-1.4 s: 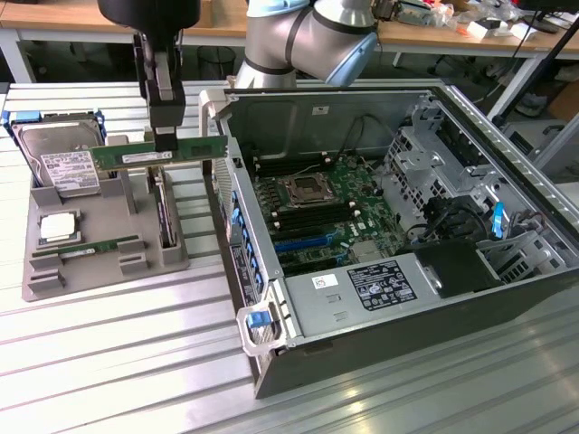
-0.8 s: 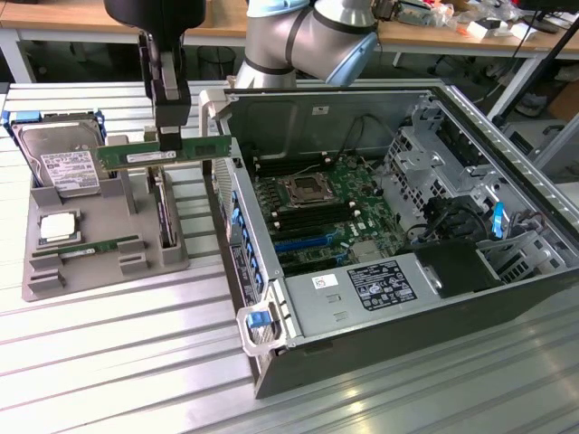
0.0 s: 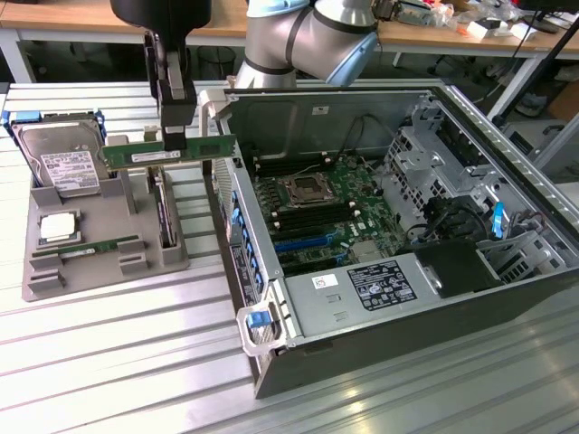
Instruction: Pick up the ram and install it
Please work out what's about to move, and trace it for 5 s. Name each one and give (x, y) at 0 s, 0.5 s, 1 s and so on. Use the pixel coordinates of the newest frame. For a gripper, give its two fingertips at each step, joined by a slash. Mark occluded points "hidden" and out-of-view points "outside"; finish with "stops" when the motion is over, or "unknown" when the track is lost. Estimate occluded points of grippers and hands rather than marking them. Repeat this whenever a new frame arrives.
green RAM stick: (170, 153) (175, 153) (180, 152) (185, 152) (189, 151) (193, 151) (197, 150) (201, 149) (205, 149) (209, 149) (213, 149)
gripper: (175, 144)/(175, 145) (177, 144)/(177, 145) (180, 144)/(181, 145) (188, 143)/(188, 144) (194, 143)/(194, 144) (197, 142)/(197, 143) (201, 142)/(202, 143) (205, 142)/(205, 143) (209, 141)/(209, 142) (213, 141)/(213, 142) (217, 140)/(217, 141)

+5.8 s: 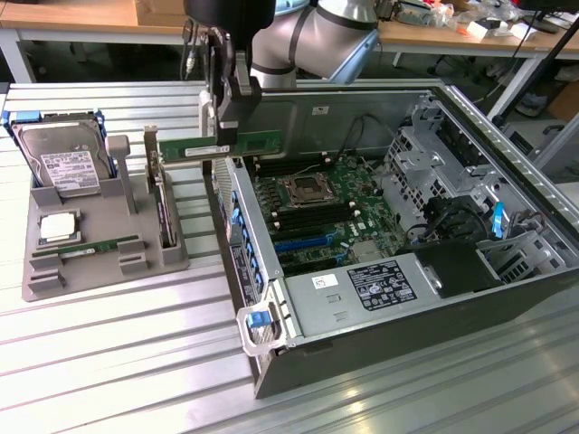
green RAM stick: (221, 147) (225, 147) (230, 146) (236, 146) (242, 145) (247, 144) (252, 144) (258, 143) (265, 142) (271, 141) (275, 141)
gripper: (225, 139)/(225, 140) (229, 139)/(230, 140) (233, 138)/(233, 139) (240, 137)/(240, 138) (246, 137)/(246, 138) (251, 136)/(252, 137) (255, 136)/(256, 136) (261, 135)/(261, 136) (268, 134)/(268, 135) (273, 133)/(274, 134) (279, 133)/(279, 134)

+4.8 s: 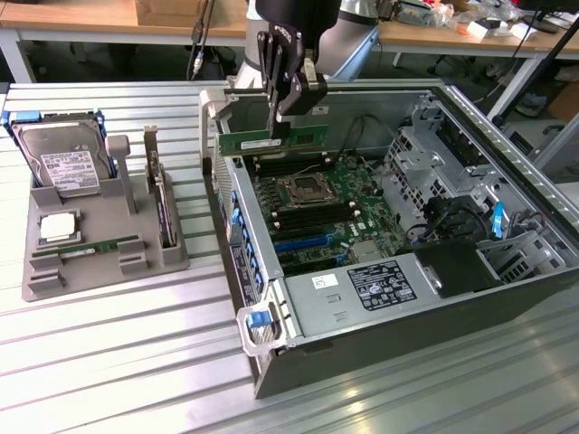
green RAM stick: (273, 141) (278, 140) (283, 140) (288, 139) (293, 139) (298, 139) (303, 138) (309, 138) (317, 137) (323, 136) (329, 135)
gripper: (277, 133)/(277, 134) (282, 133)/(282, 134) (287, 132)/(288, 133) (291, 132)/(291, 133) (295, 131)/(295, 132) (301, 131)/(301, 132) (307, 130)/(307, 131) (312, 130)/(312, 130) (320, 129)/(320, 130) (326, 128)/(327, 129) (331, 128)/(332, 129)

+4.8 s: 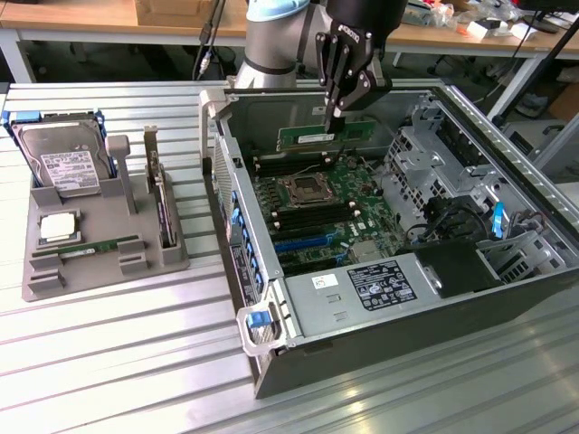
green RAM stick: (327, 136) (332, 135) (337, 135) (341, 135) (344, 134) (346, 134) (349, 134) (351, 133) (352, 133) stops
gripper: (329, 128)/(330, 129) (334, 128)/(335, 128) (339, 127)/(340, 128) (344, 127)/(344, 128) (346, 127)/(347, 127) (349, 126)/(349, 127) (352, 126)/(352, 127) (354, 126)/(355, 127) stops

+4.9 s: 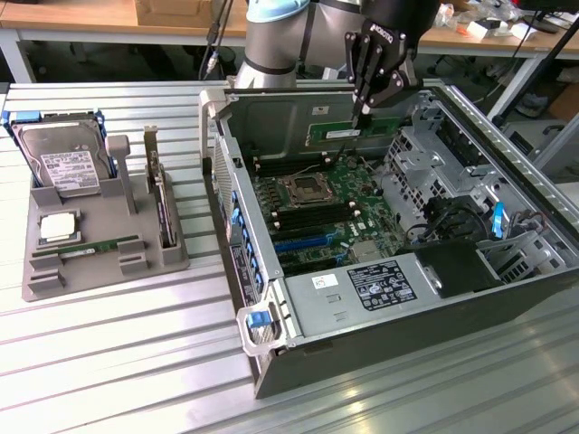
green RAM stick: (355, 132) (362, 131) (369, 130) (376, 129) (382, 129) (383, 129) (382, 129) (380, 129) (378, 131) (377, 133) (376, 135)
gripper: (356, 124)/(357, 125) (364, 123)/(364, 124) (374, 123)/(374, 124) (380, 122)/(381, 123) (386, 122)/(387, 123) (386, 122)/(387, 123) (386, 122)/(387, 123) (384, 122)/(385, 123) (381, 124)/(382, 125) stops

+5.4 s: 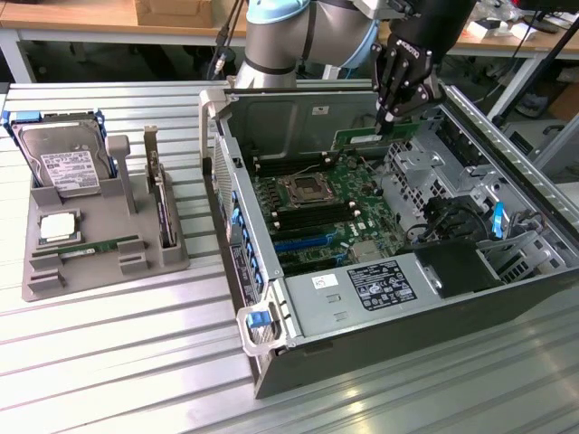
gripper: (379, 129)/(380, 130) (378, 131)/(379, 132) (378, 132)/(378, 133) (377, 133)/(378, 134) (377, 134)/(377, 135) (376, 135)/(377, 136) (376, 136)/(377, 137) stops

